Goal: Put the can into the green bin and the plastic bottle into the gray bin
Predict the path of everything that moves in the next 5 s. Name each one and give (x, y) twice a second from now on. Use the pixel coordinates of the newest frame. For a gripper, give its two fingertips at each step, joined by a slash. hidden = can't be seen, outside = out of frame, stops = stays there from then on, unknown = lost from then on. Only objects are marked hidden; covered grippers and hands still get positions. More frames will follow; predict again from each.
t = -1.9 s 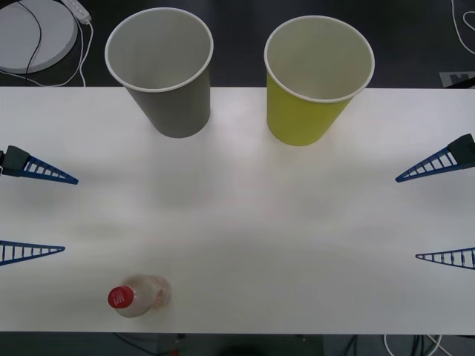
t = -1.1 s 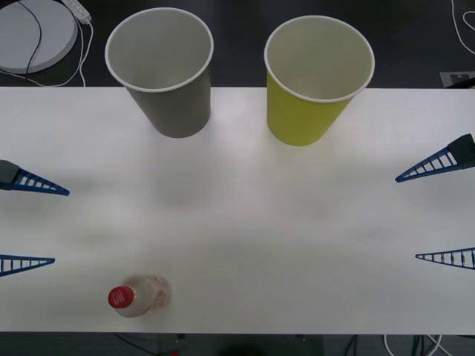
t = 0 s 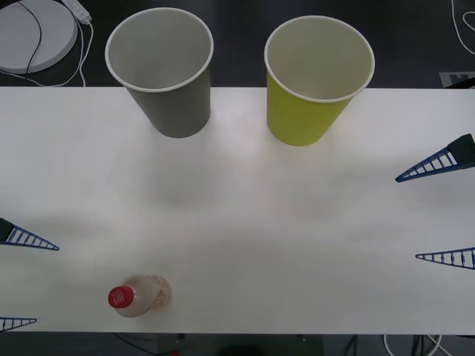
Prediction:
plastic bottle with red cap: (141, 296) (141, 296) (141, 296) (141, 296) (141, 296) (141, 296) (140, 297) (140, 297) (137, 297) (132, 292) (117, 277)
robot's left gripper: (35, 319)/(57, 253) (65, 330)/(83, 264) (89, 334)/(104, 268) (108, 334)/(119, 269) (125, 330)/(133, 267) (137, 330)/(145, 268) (149, 330)/(155, 267) (152, 311)/(155, 287) (153, 306)/(154, 291) (146, 302)/(148, 286) (138, 286)/(138, 270)

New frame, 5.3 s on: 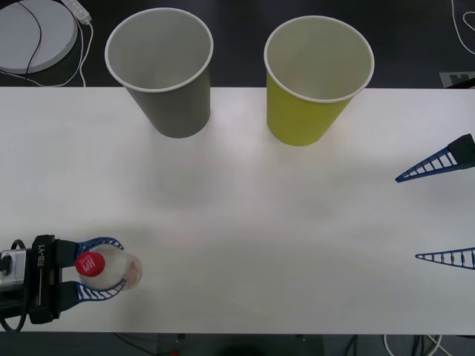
plastic bottle with red cap: (108, 268) (87, 237) (78, 215) (65, 202) (50, 187) (34, 170) (24, 149) (6, 127) (12, 100) (25, 71) (38, 42)
robot's left gripper: (126, 271)/(125, 255) (108, 231)/(103, 217) (98, 204)/(90, 193) (86, 191)/(77, 181) (67, 175)/(58, 166) (57, 159)/(48, 149) (48, 138)/(40, 129) (28, 116)/(20, 107) (27, 98)/(20, 88) (29, 71)/(22, 61) (59, 33)/(53, 23)

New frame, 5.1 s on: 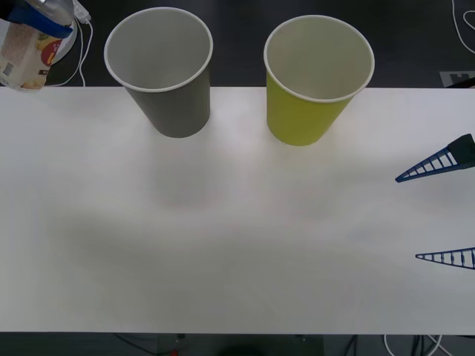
plastic bottle with red cap: (39, 39) (62, 24) (64, 11) (79, 6) (103, 6) (119, 7) (125, 7) (126, 6) (133, 12) (156, 67) (163, 90)
robot's left gripper: (67, 30)/(61, 20) (102, 10)/outside outside outside outside outside outside outside outside (189, 1)/outside (185, 3)/outside

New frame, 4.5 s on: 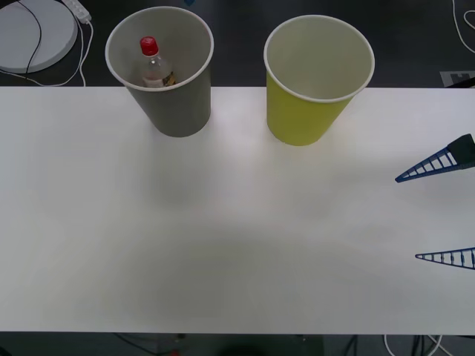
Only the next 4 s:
plastic bottle with red cap: (157, 70) (163, 91) (162, 92) stops
robot's left gripper: (189, 1)/outside (184, 4)/outside (154, 26)/outside (119, 58)/(101, 19) (85, 86)/(70, 47) (50, 135)/(44, 89) (29, 191)/(31, 135) (21, 240)/(32, 175) (18, 245)/(31, 179)

